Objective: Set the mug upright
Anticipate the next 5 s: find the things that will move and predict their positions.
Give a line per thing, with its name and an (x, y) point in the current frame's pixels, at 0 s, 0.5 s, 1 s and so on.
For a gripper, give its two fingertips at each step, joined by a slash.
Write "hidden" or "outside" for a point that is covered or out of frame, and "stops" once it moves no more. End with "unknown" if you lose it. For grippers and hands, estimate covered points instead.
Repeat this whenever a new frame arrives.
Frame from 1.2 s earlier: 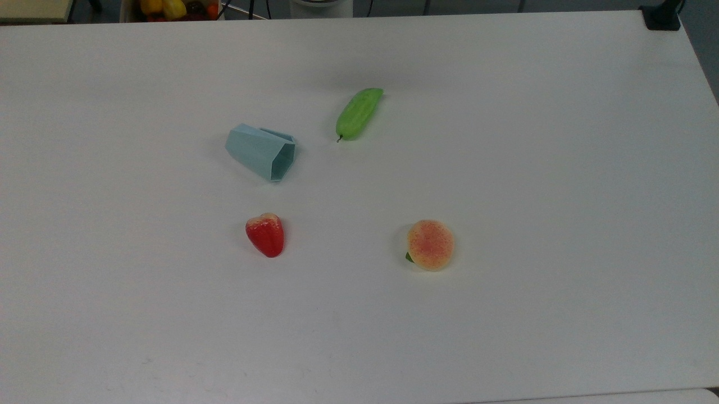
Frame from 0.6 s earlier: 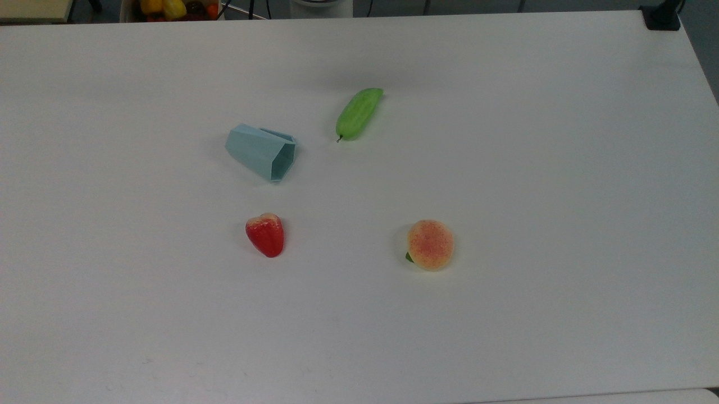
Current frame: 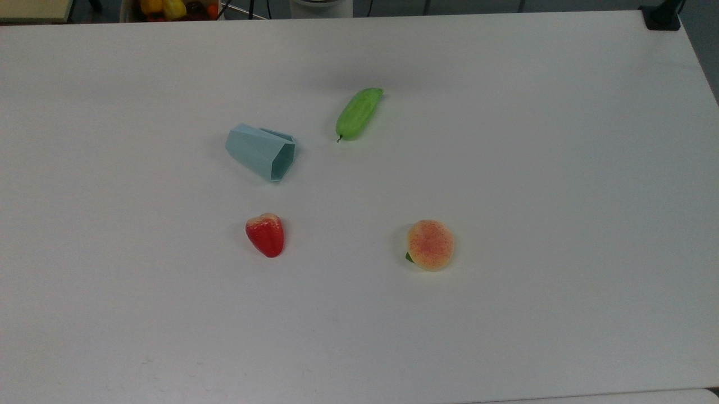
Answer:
light blue hexagonal mug: (262, 151) (262, 151) (262, 151) (262, 151) (262, 151) (262, 151) (261, 151) (259, 150) (266, 147) (296, 143) (329, 154)
black two-finger gripper: outside (262, 10)/(328, 31) (271, 58)/(330, 87) (270, 109)/(320, 141) (261, 135)/(306, 168) (241, 134)/(282, 169) (236, 134)/(270, 164) (244, 138)/(265, 158) (246, 140)/(273, 146) (272, 146)/(305, 134) (304, 165)/(335, 144)

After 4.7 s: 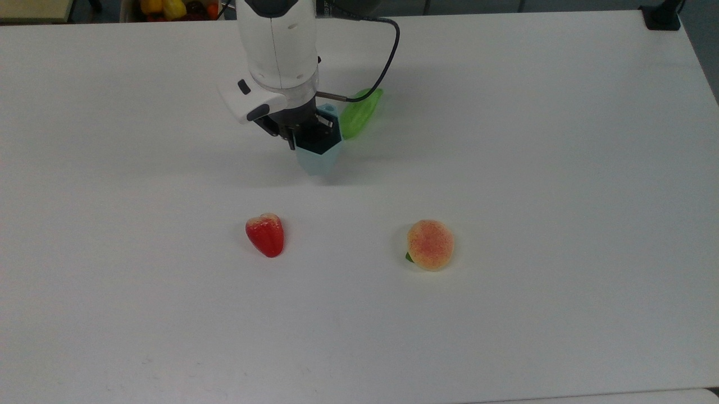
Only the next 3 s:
light blue hexagonal mug: (318, 140) (335, 167) (333, 187) stops
black two-finger gripper: (292, 149)/(326, 131) (310, 180)/(340, 156) (307, 200)/(341, 177) (294, 191)/(346, 176) (282, 153)/(345, 148) outside outside

